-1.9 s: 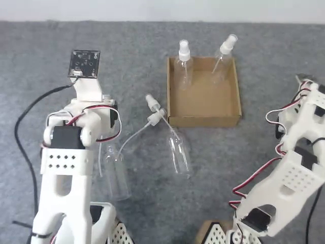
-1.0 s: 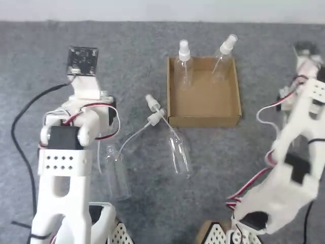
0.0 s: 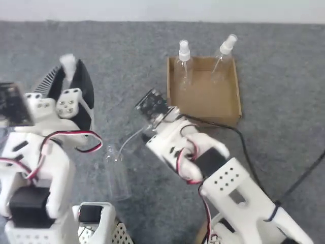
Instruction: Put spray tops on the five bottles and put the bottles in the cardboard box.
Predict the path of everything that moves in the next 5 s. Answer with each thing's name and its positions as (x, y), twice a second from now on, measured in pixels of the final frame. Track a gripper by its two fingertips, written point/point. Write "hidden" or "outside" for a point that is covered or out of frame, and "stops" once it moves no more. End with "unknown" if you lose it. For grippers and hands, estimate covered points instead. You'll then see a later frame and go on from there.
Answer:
white spray top with tube: (78, 86) (96, 95) (114, 105) (129, 112) (132, 115) (134, 119) (137, 122) (139, 125) stops
clear plastic bottle: (156, 137) (153, 139) (150, 140) stops
left gripper: (61, 65)/(80, 59) (81, 75)/(99, 70) (101, 85)/(117, 81) (116, 92)/(132, 89) (114, 87)/(129, 86) (112, 83)/(125, 83) (113, 83)/(125, 85) (116, 94)/(128, 95) (103, 93)/(115, 93) (100, 91)/(112, 91) (109, 92)/(121, 92)
right gripper: (143, 134)/(160, 121) (137, 137)/(154, 121) (132, 140)/(148, 121) (128, 142)/(144, 121) (128, 140)/(145, 121) (128, 139)/(145, 121) (128, 138)/(146, 121) (130, 138)/(147, 121) stops

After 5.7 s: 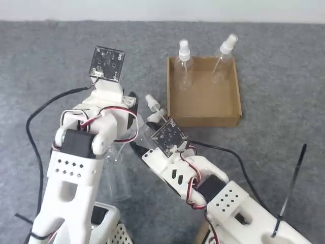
white spray top with tube: (141, 126) (150, 117) (159, 108) (161, 75) (151, 73) (182, 68) (229, 54) (229, 66) (229, 71) stops
clear plastic bottle: (149, 141) (157, 135) (165, 128) (164, 97) (155, 95) (183, 89) (225, 72) (225, 80) (226, 83) stops
left gripper: (122, 94)/(133, 92) (109, 91)/(124, 91) (97, 89)/(115, 90) (119, 107)/(145, 113) (134, 111)/(162, 122) (135, 111)/(162, 123) stops
right gripper: (130, 142)/(147, 123) (139, 132)/(158, 115) (147, 121)/(168, 108) (148, 88)/(171, 77) (137, 88)/(160, 76) (166, 80)/(190, 71) (211, 60)/(235, 57) (212, 66)/(234, 64) (215, 70)/(236, 69) stops

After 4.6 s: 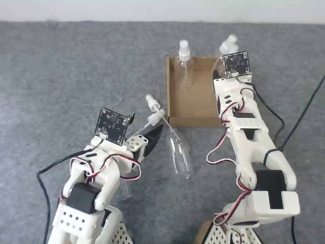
white spray top with tube: (229, 71) (229, 71) (233, 71) (234, 71) (234, 72) (234, 72) (241, 68) (242, 66) (239, 63) (245, 62) (245, 62)
clear plastic bottle: (226, 83) (226, 83) (228, 83) (228, 83) (228, 83) (228, 84) (230, 82) (230, 81) (230, 78) (235, 77) (237, 76)
right gripper: (215, 71)/(236, 69) (215, 71)/(236, 69) (218, 71)/(238, 70) (219, 71)/(239, 70) (218, 73)/(245, 69) (218, 76)/(252, 68) (219, 73)/(254, 64) (218, 72)/(253, 64) (217, 71)/(244, 67) (225, 71)/(247, 68) (228, 68)/(249, 67)

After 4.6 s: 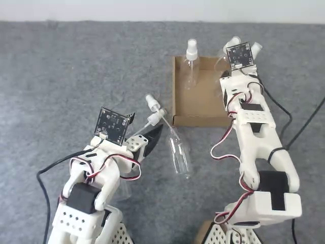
white spray top with tube: (246, 62) (244, 62) (243, 61) (241, 61) (239, 61) (237, 61) (236, 64) (237, 67) hidden hidden (236, 65)
clear plastic bottle: (237, 77) (237, 76) (237, 76) (235, 77) (234, 77) (232, 77) (232, 79) (231, 81) (231, 81) hidden (231, 81)
left gripper: (135, 113)/(164, 124) (135, 113)/(164, 124) (135, 113)/(164, 124) (135, 113)/(164, 124) (135, 113)/(164, 124) (135, 113)/(164, 124) (135, 113)/(164, 124) (135, 113)/(164, 124) (135, 113)/(164, 124) (124, 114)/(153, 124) (70, 121)/(99, 121)
right gripper: (226, 71)/(249, 68) (228, 67)/(249, 67) (228, 67)/(249, 67) (227, 70)/(248, 68) (226, 73)/(247, 69) (225, 76)/(246, 70) (225, 74)/(251, 64) (225, 72)/(257, 57) (222, 66)/(255, 50) (204, 73)/(236, 60) (172, 143)/(195, 129)

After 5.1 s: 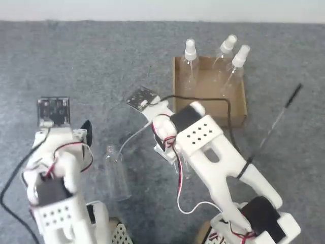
white spray top with tube: hidden hidden (160, 115) (160, 115) (160, 115) (160, 115) (153, 120) (144, 119) (138, 112) (132, 105) (124, 116)
clear plastic bottle: (179, 154) hidden hidden hidden (275, 128) hidden hidden hidden hidden hidden hidden
left gripper: (59, 122)/(88, 120) (61, 123)/(88, 121) (62, 125)/(88, 122) (83, 113)/(107, 112) (115, 95)/(136, 96) (136, 98)/(153, 96) (140, 99)/(152, 97) (138, 94)/(148, 94) (136, 87)/(146, 88) (133, 80)/(144, 82) (125, 89)/(136, 91)
right gripper: (166, 157)/(186, 143) (168, 158)/(185, 146) (170, 160)/(185, 149) (204, 151)/(219, 144) (257, 134)/(274, 132) (282, 139)/(298, 139) (284, 143)/(300, 143) stops

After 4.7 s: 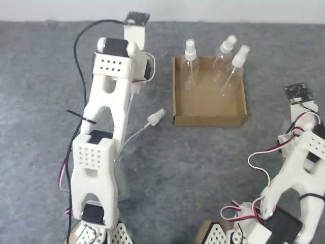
white spray top with tube: (130, 103) (119, 125) (111, 145) (108, 156) (108, 157) (108, 157) (99, 135) (92, 113) (85, 91) (96, 83) (110, 86)
left gripper: (133, 78)/(143, 80) (121, 97)/(132, 99) (111, 116)/(122, 118) (107, 128)/(118, 130) (107, 129)/(118, 131) (107, 129)/(118, 131) (97, 103)/(108, 104) (81, 83)/(95, 80) (64, 63)/(82, 57) (73, 55)/(91, 48) (89, 56)/(106, 50)
right gripper: (283, 143)/(300, 143) (284, 139)/(300, 141) (286, 134)/(301, 137) (285, 130)/(301, 135) (283, 133)/(299, 139) (281, 133)/(297, 139) (266, 96)/(283, 100) (206, 116)/(224, 111) (147, 137)/(165, 122) (124, 145)/(142, 126) (124, 145)/(142, 127)

